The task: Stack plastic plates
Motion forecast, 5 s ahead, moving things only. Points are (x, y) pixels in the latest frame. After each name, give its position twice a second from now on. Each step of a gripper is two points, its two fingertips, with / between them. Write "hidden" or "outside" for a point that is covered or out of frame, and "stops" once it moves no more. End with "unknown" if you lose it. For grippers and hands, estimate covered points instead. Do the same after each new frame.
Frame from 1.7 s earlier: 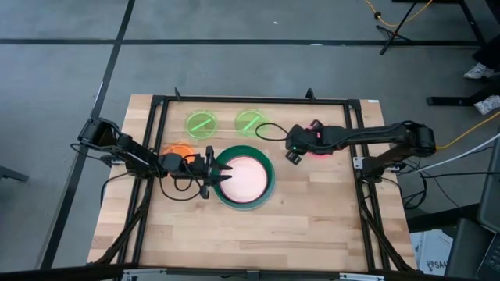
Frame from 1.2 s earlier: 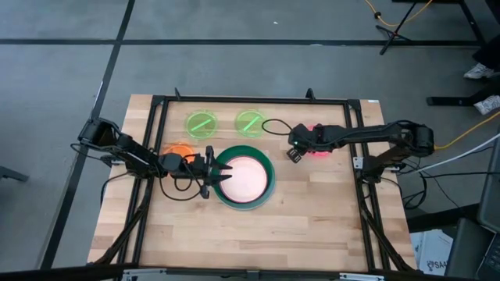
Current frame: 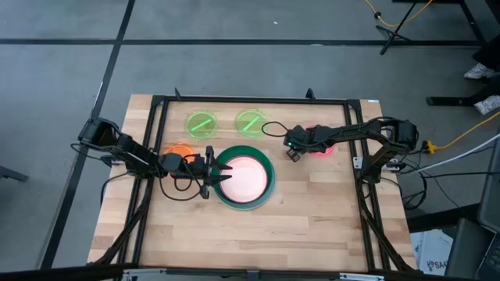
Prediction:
pink translucent plate: (320, 141) (314, 137) (302, 140) (290, 149) (289, 151) (289, 151) (290, 148) (289, 145) (276, 149) (259, 158) (253, 166)
robot's right gripper: (301, 144)/(304, 141) (302, 145)/(302, 144) (297, 150)/(297, 150) (286, 165)/(286, 165) (285, 168)/(287, 164) (284, 167)/(286, 162) (286, 162)/(287, 158) (287, 159)/(287, 159) (277, 159)/(277, 159) (263, 172)/(263, 172) (254, 188)/(254, 188)

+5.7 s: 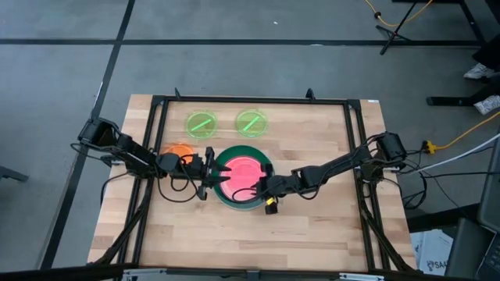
green translucent plate: (252, 123) (252, 123) (252, 123) (252, 123) (252, 123) (252, 125) (252, 129) (258, 131) (263, 132) (263, 140) (254, 158)
robot's right gripper: (252, 192)/(251, 187) (255, 165)/(257, 156) (262, 130)/(267, 124) (267, 125)/(273, 122) (265, 126)/(271, 123) (265, 127)/(268, 126) (269, 125)/(269, 125) (279, 121)/(279, 121) (280, 115)/(280, 115) (277, 120)/(277, 120) (264, 139)/(264, 139)

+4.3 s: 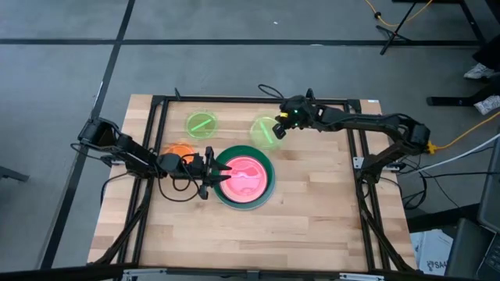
green translucent plate: (266, 133) (257, 151) (248, 168) (244, 175) stops
orange translucent plate: (179, 156) (179, 156) (179, 156) (179, 156) (179, 156) (179, 156) (179, 156) (179, 156) (179, 156) (180, 154) (192, 157)
robot's left gripper: (232, 169)/(231, 176) (232, 169)/(231, 176) (231, 169)/(231, 175) (231, 169)/(231, 175) (231, 169)/(231, 176) (243, 174)/(243, 180) (213, 171)/(214, 177) (189, 174)/(192, 180) (181, 168)/(183, 174) (182, 170)/(182, 171) (193, 171)/(193, 171)
robot's right gripper: (277, 118)/(277, 118) (271, 130)/(271, 130) (253, 152)/(253, 152) (249, 158)/(249, 158) (250, 160)/(252, 155) (264, 184)/(264, 177) (281, 196)/(281, 189) (280, 194)/(281, 186) stops

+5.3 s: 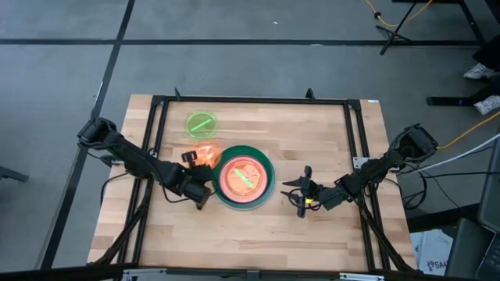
orange translucent plate: (205, 156) (238, 171) (245, 178) stops
robot's left gripper: (205, 172)/(205, 172) (232, 183)/(232, 183) (238, 194)/(238, 194) (234, 190)/(233, 194) (226, 187)/(225, 193) (211, 161)/(212, 166) (199, 142)/(200, 147) (202, 139)/(203, 143) (202, 135)/(203, 140) stops

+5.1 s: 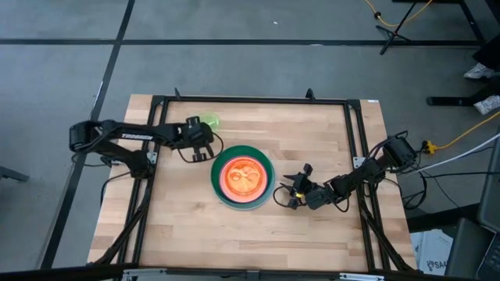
green translucent plate: (205, 125) (227, 137) (240, 160) (245, 175) stops
robot's left gripper: (206, 139)/(206, 139) (221, 150)/(221, 150) (235, 176)/(235, 176) (237, 190)/(237, 191) (229, 191)/(228, 196) (222, 173)/(221, 179) (212, 154)/(212, 159) (206, 153)/(206, 153) (197, 147)/(197, 147) stops
robot's right gripper: (280, 182)/(283, 176) (280, 182)/(283, 176) (280, 182)/(283, 176) (280, 182)/(283, 176) (280, 183)/(283, 177) (276, 188)/(279, 181) (289, 169)/(290, 165) (305, 160)/(305, 159) (314, 152)/(314, 151) stops

